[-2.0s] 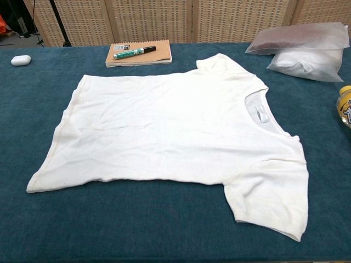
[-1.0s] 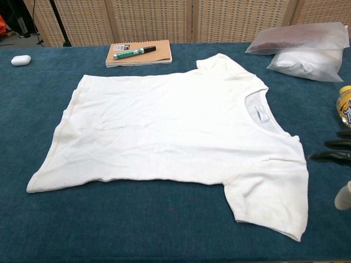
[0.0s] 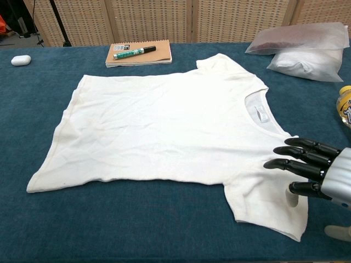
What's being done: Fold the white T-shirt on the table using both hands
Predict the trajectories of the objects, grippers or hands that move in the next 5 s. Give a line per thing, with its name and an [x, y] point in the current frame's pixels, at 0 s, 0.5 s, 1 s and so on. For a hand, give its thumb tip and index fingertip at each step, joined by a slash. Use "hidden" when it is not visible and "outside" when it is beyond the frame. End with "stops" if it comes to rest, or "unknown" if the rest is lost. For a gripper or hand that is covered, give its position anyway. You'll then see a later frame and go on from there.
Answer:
left robot hand: outside outside outside outside outside outside outside outside [4, 191]/[23, 150] [30, 196]/[51, 155] [37, 190]/[53, 162]
right robot hand: [325, 230]/[293, 205] [307, 226]/[275, 201] [301, 224]/[272, 201] [293, 219]/[269, 197] [286, 212]/[276, 198] [285, 206]/[280, 199] [292, 204]/[288, 198] [299, 200]/[295, 194] [302, 195]/[297, 190] [301, 195]/[297, 189] [302, 192]/[298, 186]

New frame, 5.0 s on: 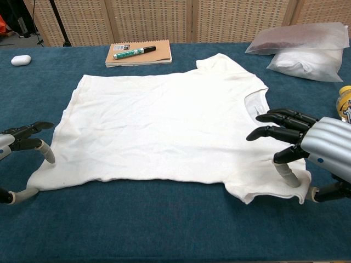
white T-shirt: [178, 132] [177, 131] [178, 131] [177, 133] [170, 151] [163, 167] [168, 149] [166, 128] [168, 115] [167, 111] [167, 111]
left robot hand: [37, 190]/[53, 162] [39, 181]/[44, 174] [37, 172]/[43, 169] [15, 181]/[23, 177] [0, 202]/[0, 196] [0, 219]/[0, 210] [0, 152]/[4, 146] [33, 101]/[40, 97] [58, 88]/[63, 82] [59, 96]/[61, 90] [55, 90]/[54, 69]
right robot hand: [302, 192]/[298, 186] [304, 187]/[299, 181] [305, 190]/[301, 185] [315, 208]/[310, 202] [338, 242]/[332, 236] [350, 262]/[344, 262] [318, 177]/[311, 169] [265, 70]/[260, 64] [245, 53]/[240, 47] [243, 56]/[239, 50] [240, 60]/[237, 52]

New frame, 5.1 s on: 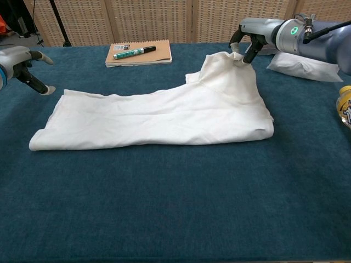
white T-shirt: [167, 111] [165, 108] [163, 112] [163, 112] [163, 112] [163, 112] [163, 112] [163, 112] [163, 112] [157, 111] [124, 108]
left robot hand: [54, 89]/[52, 64] [36, 72]/[32, 41] [26, 71]/[23, 40] [22, 84]/[23, 51] [26, 86]/[28, 52] [53, 91]/[59, 67] [66, 104]/[71, 88] [65, 105]/[66, 92] [63, 103]/[61, 93] [54, 99]/[52, 89] [20, 93]/[19, 81]
right robot hand: [240, 61]/[236, 53] [233, 51]/[231, 43] [234, 42]/[239, 0] [247, 30]/[253, 0] outside outside outside outside outside outside outside

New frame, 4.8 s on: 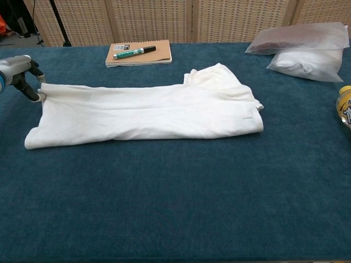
white T-shirt: [151, 110] [95, 107] [59, 106] [71, 104] [86, 102] [103, 101] [116, 100] [120, 102] stops
left robot hand: [46, 96]/[44, 85] [2, 90]/[1, 78] outside outside [45, 56]/[44, 44] [90, 57]/[88, 46] [124, 61]/[122, 51] [142, 69]/[140, 61] [156, 72]/[153, 46] [118, 80]/[126, 49] [84, 95]/[99, 71]

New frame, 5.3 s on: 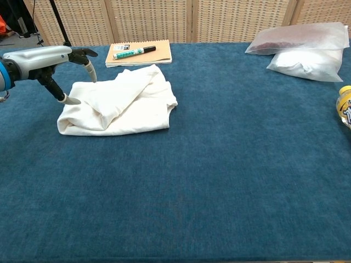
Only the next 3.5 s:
left robot hand: [80, 102]/[95, 81] [87, 108]/[101, 93] [93, 100]/[99, 94] [104, 84]/[111, 81] [125, 88]/[133, 88] [145, 108]/[163, 95] [146, 107]/[177, 56] [135, 82]/[156, 16]

